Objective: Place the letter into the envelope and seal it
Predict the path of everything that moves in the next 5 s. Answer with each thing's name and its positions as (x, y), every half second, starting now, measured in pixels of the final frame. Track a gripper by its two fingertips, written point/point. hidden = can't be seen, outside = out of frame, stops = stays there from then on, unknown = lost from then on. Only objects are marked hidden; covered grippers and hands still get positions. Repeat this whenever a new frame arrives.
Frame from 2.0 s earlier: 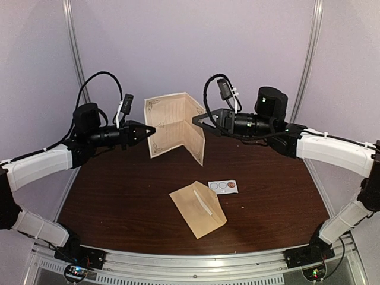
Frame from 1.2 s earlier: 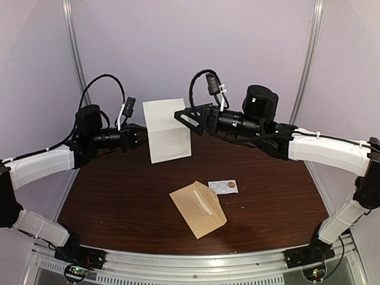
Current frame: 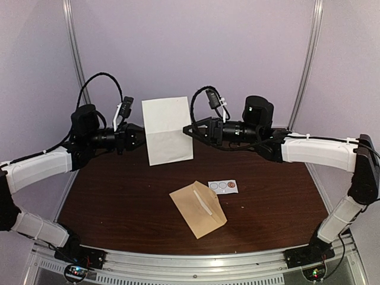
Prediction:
folded cream letter: (168, 131) (169, 131) (169, 132) (172, 131) (174, 129) (177, 130) (179, 143) (182, 149) (182, 162) (182, 168) (183, 170)
robot's left gripper: (155, 136)/(155, 136) (155, 136)/(155, 136) (156, 136)/(156, 136) (138, 117)/(142, 124) (150, 131)/(156, 140) (161, 144)/(162, 145) (161, 141)/(161, 142) (139, 118)/(146, 128) (164, 144)/(167, 152) (174, 157)/(175, 162) (175, 161)/(175, 161)
robot's right gripper: (184, 130)/(186, 128) (183, 126)/(184, 126) (182, 128)/(182, 128) (196, 122)/(196, 122) (192, 125)/(192, 125) (189, 126)/(189, 126) (186, 131)/(186, 131) (189, 137)/(189, 137) (185, 151)/(185, 151) (184, 158)/(184, 158) (184, 156)/(187, 152)

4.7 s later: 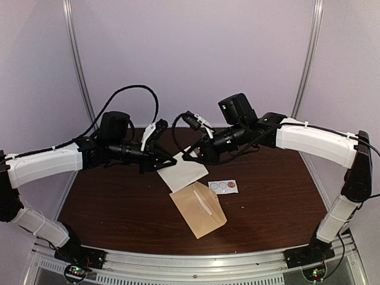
folded cream letter: (182, 170) (183, 170) (183, 170) (183, 170) (182, 167) (181, 165) (182, 171) (184, 181) (183, 177) (177, 150) (173, 138)
robot's left gripper: (175, 159)/(176, 162) (174, 157)/(174, 157) (172, 153)/(172, 154) (176, 162)/(176, 162) (175, 161)/(175, 161) (174, 157)/(174, 157) (172, 153)/(172, 160) (178, 159)/(179, 168) (182, 170)/(182, 170) (171, 144)/(171, 144) (163, 127)/(163, 127)
robot's right gripper: (183, 158)/(183, 158) (189, 151)/(197, 145) (193, 145)/(202, 134) (183, 154)/(186, 144) (188, 164)/(188, 163) (190, 161)/(190, 161) (193, 161)/(193, 161) (190, 177)/(190, 177) (189, 174)/(189, 173) (206, 149)/(211, 143) (187, 138)/(188, 134)

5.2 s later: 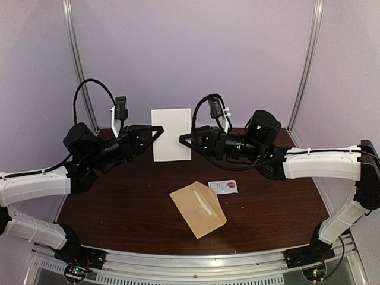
folded cream letter: (172, 135) (172, 137) (179, 145) (202, 168) (214, 185) (218, 192) (220, 197) (221, 199) (220, 201) (219, 202) (216, 203)
robot's left gripper: (162, 128)/(162, 128) (162, 129)/(162, 129) (155, 139)/(164, 144) (141, 163)/(154, 160) (157, 195)/(168, 192) (168, 209)/(175, 206) (177, 214)/(184, 211) (179, 214)/(186, 211) (180, 214)/(187, 211) stops
robot's right gripper: (180, 138)/(181, 135) (176, 134)/(176, 134) (185, 140)/(185, 140) (208, 169)/(208, 169) (216, 184)/(216, 184) (219, 188)/(219, 188) (220, 193)/(220, 193) (222, 196)/(222, 196) (222, 197)/(222, 197) (222, 199)/(222, 199) (220, 200)/(220, 200)

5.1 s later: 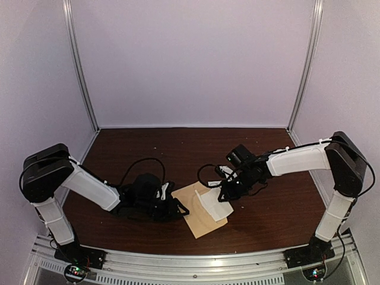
folded cream letter: (216, 203) (212, 204) (208, 205) (207, 205) (207, 205) (208, 205) (208, 205) (207, 205) (203, 207) (201, 208) (199, 209)
robot's right gripper: (219, 200)/(219, 200) (216, 202)/(216, 202) (210, 204)/(210, 204) (207, 204)/(211, 203) (210, 196)/(217, 194) (211, 197)/(217, 195) (212, 200)/(218, 199) (211, 202)/(216, 200) (206, 204)/(210, 203) (201, 205)/(205, 204) (200, 206)/(204, 205)

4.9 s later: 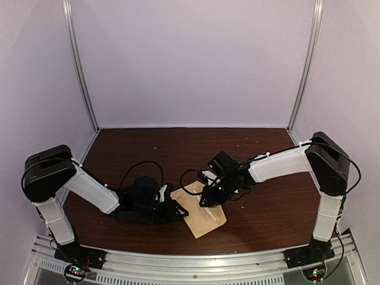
brown paper envelope: (198, 209) (196, 212) (195, 213) stops
robot's left gripper: (183, 217)/(188, 214) (183, 217)/(188, 214) (177, 209)/(183, 206) (173, 209)/(179, 206) (173, 212)/(179, 210) (175, 210)/(181, 208) (175, 209)/(181, 208) (190, 176)/(197, 175) (207, 175)/(214, 176) (210, 182)/(216, 183) (209, 186)/(215, 187)
robot's right gripper: (200, 205)/(204, 205) (197, 207)/(201, 206) (197, 194)/(206, 192) (217, 192)/(222, 191) (211, 201)/(213, 201) (196, 211)/(198, 211) (192, 212)/(194, 212) (199, 191)/(205, 191) (232, 183)/(238, 184) (232, 183)/(236, 184) (231, 181)/(234, 182)

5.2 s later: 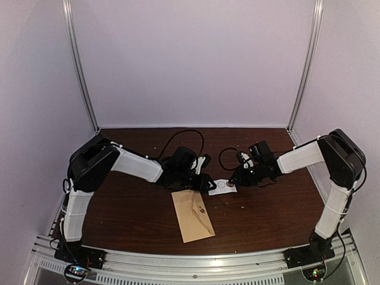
white sheet with round seal sticker: (222, 187) (222, 186) (219, 185) (216, 181) (214, 175) (212, 179) (211, 178) (211, 176) (210, 178) (209, 181) (208, 184)
robot's left gripper: (210, 186)/(216, 187) (210, 186)/(216, 187) (208, 186)/(214, 187) (194, 161)/(205, 164) (198, 162)/(207, 169) (204, 165)/(209, 170) (207, 172)/(208, 174) (209, 173)/(209, 173) (208, 175)/(208, 175) (208, 177)/(208, 177) (207, 180)/(207, 180)
robot's right gripper: (230, 181)/(233, 182) (230, 182)/(231, 182) (230, 181)/(230, 181) (224, 170)/(224, 170) (222, 163)/(222, 163) (220, 167)/(220, 167) (217, 165)/(217, 165) (217, 168)/(217, 168) (216, 170)/(216, 170) (218, 166)/(221, 163) (216, 171)/(220, 167)

